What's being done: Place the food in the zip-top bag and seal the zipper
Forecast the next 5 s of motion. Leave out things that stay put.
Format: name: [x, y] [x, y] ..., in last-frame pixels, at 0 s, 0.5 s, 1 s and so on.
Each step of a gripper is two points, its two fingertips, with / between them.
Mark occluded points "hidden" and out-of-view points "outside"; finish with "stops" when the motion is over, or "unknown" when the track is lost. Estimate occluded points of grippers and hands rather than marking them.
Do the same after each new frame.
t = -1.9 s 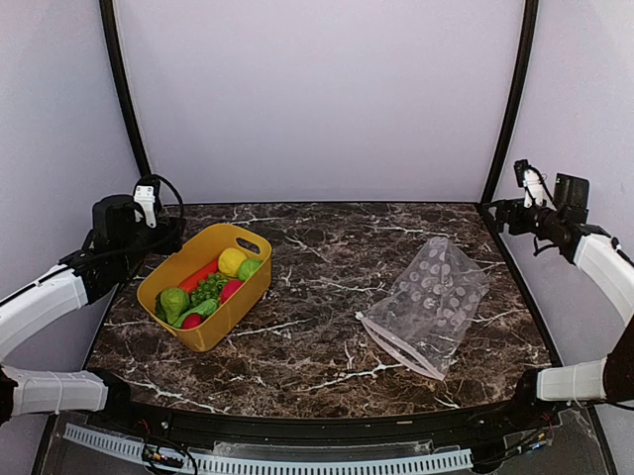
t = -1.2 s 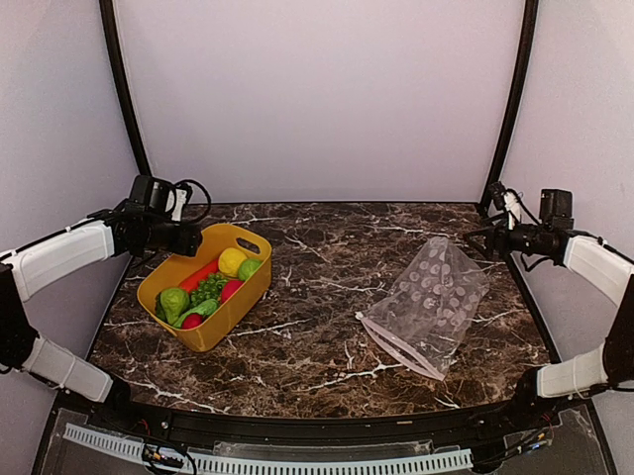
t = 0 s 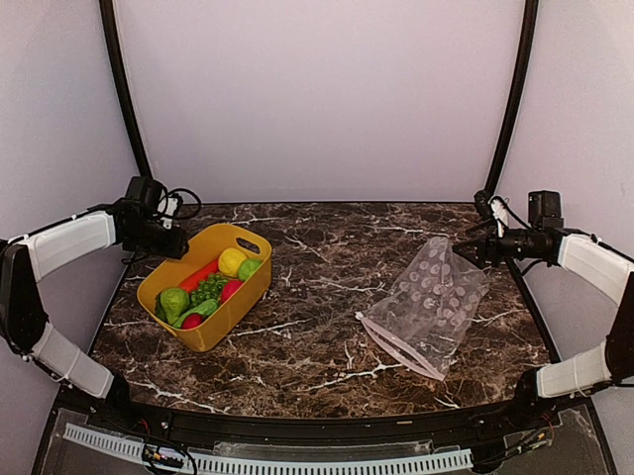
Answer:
yellow plastic basket: [206, 286] [206, 286] [225, 281] [250, 301] [262, 306] stops
clear zip-top bag: [428, 308] [428, 308] [428, 308] [428, 308] [428, 308] [428, 308] [428, 306] [431, 287] [424, 253] [407, 230] [397, 227]
green apple: [251, 270] [251, 270] [253, 257] [281, 273] [293, 278] [296, 279] [296, 279] [296, 279] [296, 279] [296, 279] hidden
red apple: [234, 293] [234, 293] [254, 280] [283, 302] [295, 305] stops
light green pear: [174, 304] [174, 304] [201, 309] [225, 332] [238, 338] stops
yellow lemon: [233, 262] [233, 262] [226, 255] [252, 273] [263, 278] [266, 279] [266, 279] [266, 279] [266, 279] [266, 279] hidden
orange carrot: [198, 277] [198, 277] [201, 278] [227, 298] [237, 302] stops
bunch of green grapes: [209, 289] [209, 289] [224, 285] [250, 306] [261, 311] stops
bumpy green cucumber: [196, 313] [196, 313] [229, 308] [256, 330] [268, 336] stops
red tomato: [193, 324] [193, 324] [245, 315] [272, 340] [285, 347] stops
robot's left gripper: [171, 247]/[188, 249] [174, 252]/[184, 254] [186, 262]/[187, 262] [211, 282]/[211, 282] [209, 276]/[230, 270] [177, 258]/[201, 250] [172, 268]/[197, 261] [174, 272]/[198, 265] [191, 263]/[214, 257] [309, 235]/[339, 231] [365, 235]/[393, 223]
robot's right gripper: [454, 249]/[466, 233] [454, 249]/[465, 234] [454, 249]/[465, 234] [451, 247]/[461, 231] [427, 322]/[429, 294] [419, 365]/[418, 338] [403, 356]/[407, 329] [411, 325]/[413, 308] [424, 272]/[424, 271] [410, 213]/[410, 212] [401, 216]/[401, 216]

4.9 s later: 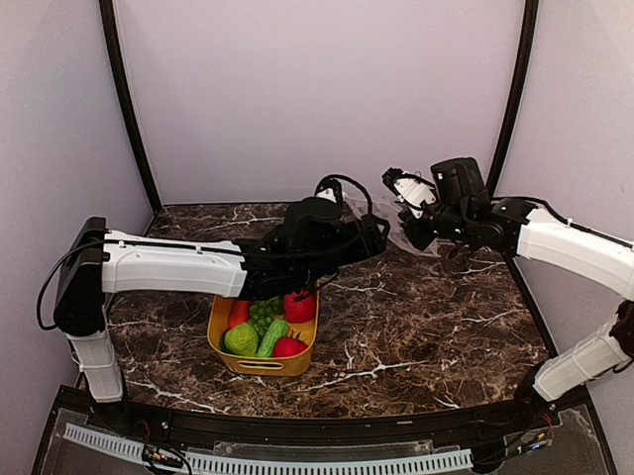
clear zip-top bag: [398, 227] [392, 227] [399, 220] [408, 217] [427, 199] [423, 231] [415, 249] stops
robot's left gripper: [358, 236]/[388, 226] [374, 242]/[378, 239] [373, 246]/[373, 246] [378, 231]/[401, 222] [315, 244]/[341, 244] [260, 275]/[300, 284] [248, 271]/[283, 278] [266, 267]/[295, 273] [281, 265]/[314, 273] [281, 276]/[310, 283] [281, 276]/[307, 281]
robot's right gripper: [402, 215]/[402, 214] [408, 207]/[409, 207] [427, 188]/[428, 188] [423, 201]/[423, 201] [448, 171]/[448, 171] [422, 221]/[422, 221] [415, 245]/[416, 245] stops

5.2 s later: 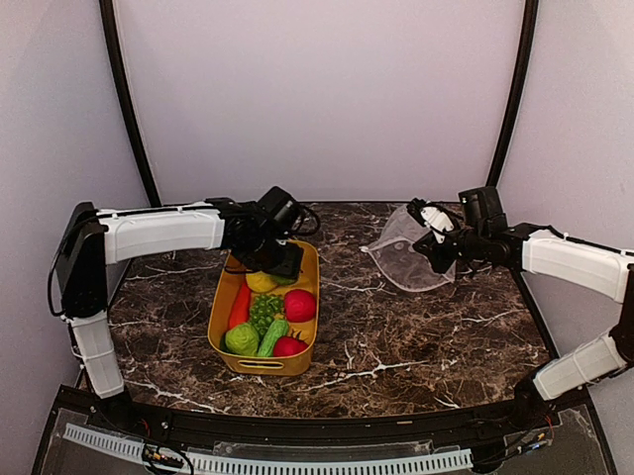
clear zip-top bag: [412, 250] [411, 246] [416, 249] [416, 252] [424, 258] [430, 262] [432, 244] [440, 217] [421, 240] [414, 255] [412, 262]
green apple: [286, 271] [319, 262] [386, 267] [395, 260] [398, 257] [413, 269] [434, 268] [454, 257] [448, 257] [441, 261] [439, 265]
robot's left gripper: [271, 265]/[298, 270] [298, 259]/[326, 267] [370, 263]/[396, 273] [381, 261]/[408, 268] [381, 257]/[406, 252] [389, 262]/[415, 255] [396, 244]/[424, 238] [359, 220]/[391, 221] [265, 278]/[300, 288] [246, 292]/[280, 302] [256, 298]/[289, 310]
robot's right gripper: [415, 246]/[415, 246] [413, 240]/[413, 239] [414, 241]/[414, 241] [410, 233]/[410, 232] [407, 242]/[407, 242] [411, 239]/[411, 239] [425, 229]/[425, 229] [450, 172]/[450, 172] [427, 195]/[427, 195] [416, 229]/[416, 229] [423, 242]/[423, 242]

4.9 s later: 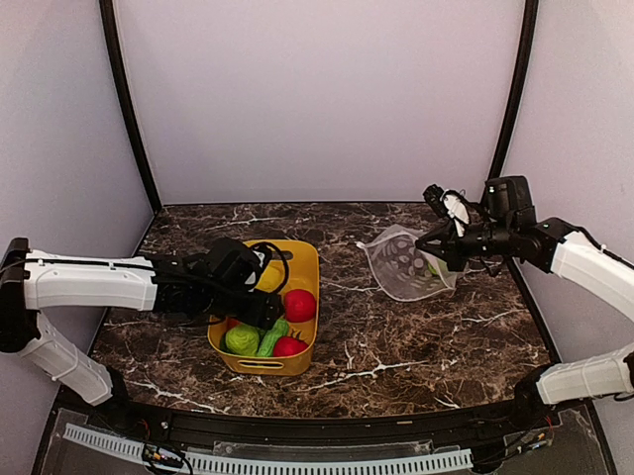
clear zip-top bag: [410, 263] [418, 260] [421, 258] [420, 259] [419, 259] [419, 260] [417, 257] [419, 239] [418, 245] [415, 249] [411, 252]
green apple: [439, 265] [441, 264] [442, 263] [442, 263] [442, 263] [442, 264] [441, 263] [442, 256] [431, 260] [431, 270] [436, 284]
red apple: [299, 306] [299, 306] [299, 306] [300, 306] [304, 312] [299, 302] [290, 265] [310, 229] [381, 237] [401, 236] [390, 235]
robot's left gripper: [250, 299]/[283, 311] [269, 296]/[300, 307] [284, 287]/[310, 290] [279, 294]/[306, 297] [291, 304]/[318, 311] [289, 302]/[312, 309] [278, 264]/[302, 272] [293, 224]/[315, 232] [379, 243]/[399, 254] [388, 229]/[413, 236] [370, 225]/[403, 233]
robot's right gripper: [418, 243]/[418, 243] [435, 241]/[435, 241] [435, 240]/[436, 240] [434, 241]/[434, 241] [433, 241]/[434, 241] [433, 242]/[434, 242] [434, 242]/[434, 242] [422, 217]/[422, 217] [416, 225]/[417, 225] [416, 211]/[416, 211] [413, 206]/[413, 206]

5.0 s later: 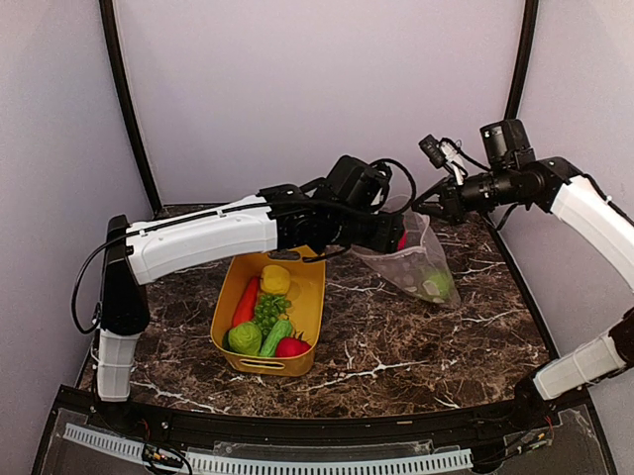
clear zip-top bag: [411, 252] [407, 247] [415, 217] [405, 231] [405, 237] [405, 241] stops
green apple: [436, 284] [420, 283] [415, 265] [413, 252] stops
red apple: [390, 236] [397, 261] [390, 248] [384, 246] stops
light green pear: [245, 338] [245, 338] [245, 338] [245, 338] [245, 338] [244, 339] [243, 339] [243, 335] [255, 319] [281, 310] [292, 306]
robot's left gripper: [370, 225]/[403, 233] [377, 211]/[413, 221] [299, 211]/[336, 225] [268, 288]/[298, 303] [250, 304]/[278, 318] [233, 319]/[261, 335] [234, 321]/[262, 338] [238, 325]/[258, 337] [245, 299]/[266, 309] [278, 292]/[297, 304] [253, 294]/[288, 304]
robot's right gripper: [413, 206]/[413, 206] [412, 203]/[412, 203] [439, 159]/[439, 159] [424, 199]/[425, 199] [424, 213]/[424, 213] [425, 217]/[426, 217] [425, 217]/[426, 217] [424, 219]/[424, 219] [424, 221]/[424, 221] [422, 226]/[423, 225] [422, 228]/[422, 228]

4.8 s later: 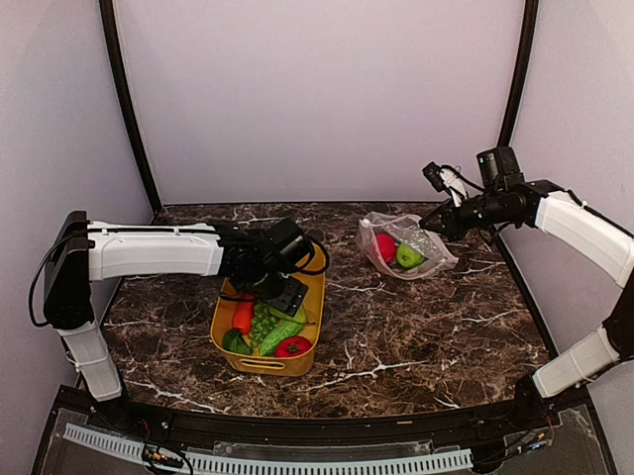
clear zip-top bag: [404, 245] [404, 247] [404, 249] [404, 250] [405, 237] [403, 228] [401, 229] stops
light green pear: [287, 309] [301, 303] [305, 297] [305, 291] [305, 297] [305, 299] [305, 299] [305, 299] [303, 289] [303, 243] [357, 204]
robot's left gripper: [266, 288]/[297, 304] [266, 294]/[301, 296] [287, 312]/[316, 308] [297, 303]/[313, 300] [297, 253]/[311, 252] [327, 214]/[347, 215] [284, 271]/[313, 268] [290, 293]/[319, 291] [293, 294]/[317, 293] [284, 235]/[308, 235] [349, 189]/[366, 193]
robot's right gripper: [421, 224]/[422, 224] [423, 227]/[423, 227] [423, 228]/[423, 228] [422, 231]/[422, 231] [426, 203]/[427, 203] [414, 192]/[414, 191] [414, 194]/[414, 194] [414, 195]/[414, 195] [413, 195]/[413, 195] [412, 196]/[412, 196] [409, 199]/[410, 199]

